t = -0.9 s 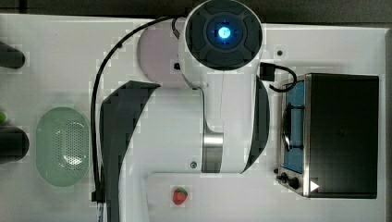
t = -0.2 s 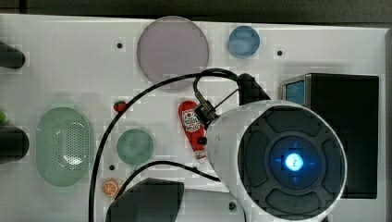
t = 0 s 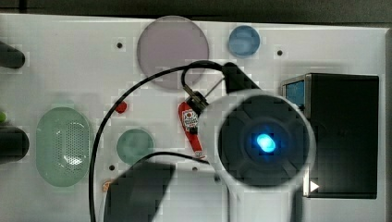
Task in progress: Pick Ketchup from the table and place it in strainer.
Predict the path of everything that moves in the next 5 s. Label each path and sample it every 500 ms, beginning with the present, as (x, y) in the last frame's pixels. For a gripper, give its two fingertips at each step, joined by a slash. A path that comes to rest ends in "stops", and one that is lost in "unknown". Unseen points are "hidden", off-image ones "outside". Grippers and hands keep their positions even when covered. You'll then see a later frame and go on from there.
red ketchup bottle: (193, 128) hidden hidden hidden (193, 128) hidden (194, 128) hidden hidden (134, 144) (76, 142)
gripper: (232, 139)/(201, 109) (213, 128)/(180, 120) (212, 124)/(181, 126) (209, 123)/(183, 128) (208, 125)/(183, 129) (201, 128)/(184, 131) (206, 126)/(189, 129) (219, 117)/(197, 120) (207, 119)/(181, 123) (146, 132)/(123, 133) (76, 137)/(53, 140)

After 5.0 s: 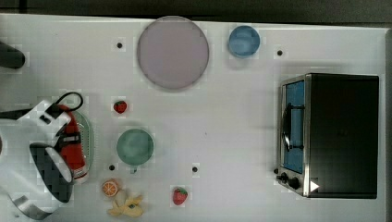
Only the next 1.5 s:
gripper: (73, 138)/(51, 141) (57, 143)/(34, 142) (74, 144)/(47, 142) (76, 140)/(46, 135)

